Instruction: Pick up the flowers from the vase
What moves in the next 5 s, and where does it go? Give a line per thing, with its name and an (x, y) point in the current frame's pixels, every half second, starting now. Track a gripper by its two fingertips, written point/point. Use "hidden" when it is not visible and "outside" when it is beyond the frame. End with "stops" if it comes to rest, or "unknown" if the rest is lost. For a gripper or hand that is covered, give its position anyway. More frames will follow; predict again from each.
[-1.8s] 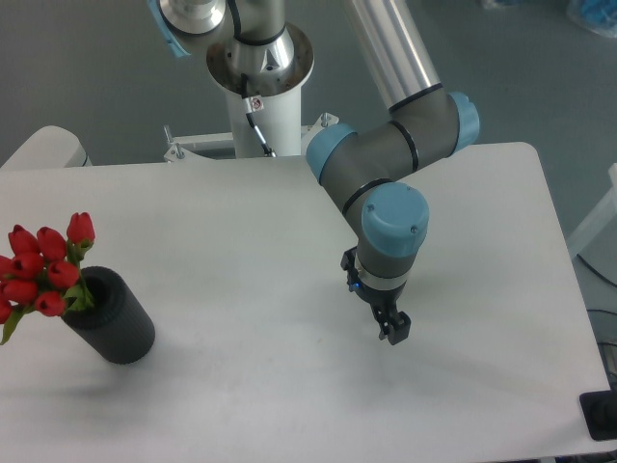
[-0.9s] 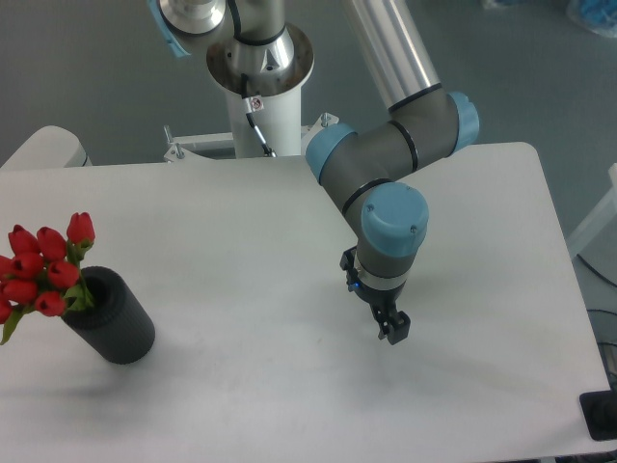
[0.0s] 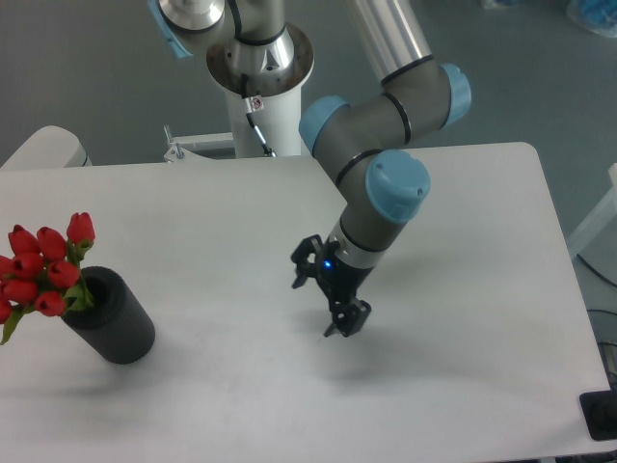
red tulip bouquet: (50, 280) (50, 280) (50, 280) (50, 280) (50, 280) (50, 280) (52, 277) (52, 273) (51, 270) (53, 265) (55, 259)
gripper: (326, 332)/(296, 288) (259, 317)/(231, 271) (206, 306)/(180, 256) (147, 301)/(127, 246) (107, 295)/(91, 238) (86, 300)/(74, 243) (80, 309)/(70, 251) (69, 306)/(60, 252) (57, 292)/(55, 278) (59, 286)/(57, 272) (54, 280)/(50, 265)

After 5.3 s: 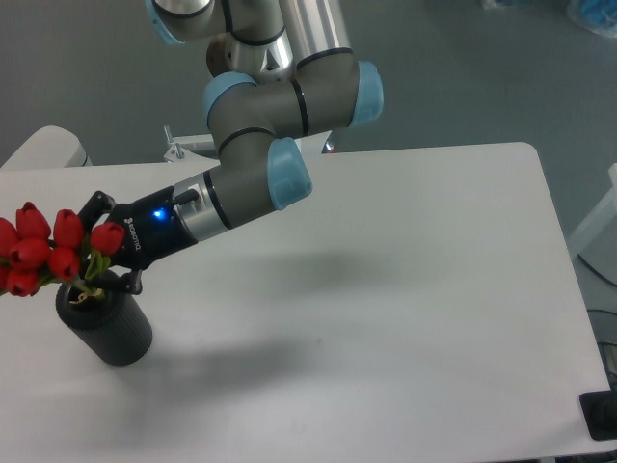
red tulip bouquet: (55, 258) (58, 256) (60, 254) (55, 243) (45, 228) (63, 229) (134, 267) (242, 324) (318, 353) (334, 348) (347, 340)
gripper: (51, 279)/(47, 264) (57, 277)/(52, 262) (60, 274)/(54, 259) (47, 266)/(42, 249) (24, 257)/(18, 238) (40, 254)/(34, 234) (127, 285)/(117, 267) (268, 349)/(254, 335) (329, 357)/(316, 347) (350, 346)/(338, 337) (368, 331)/(358, 323)

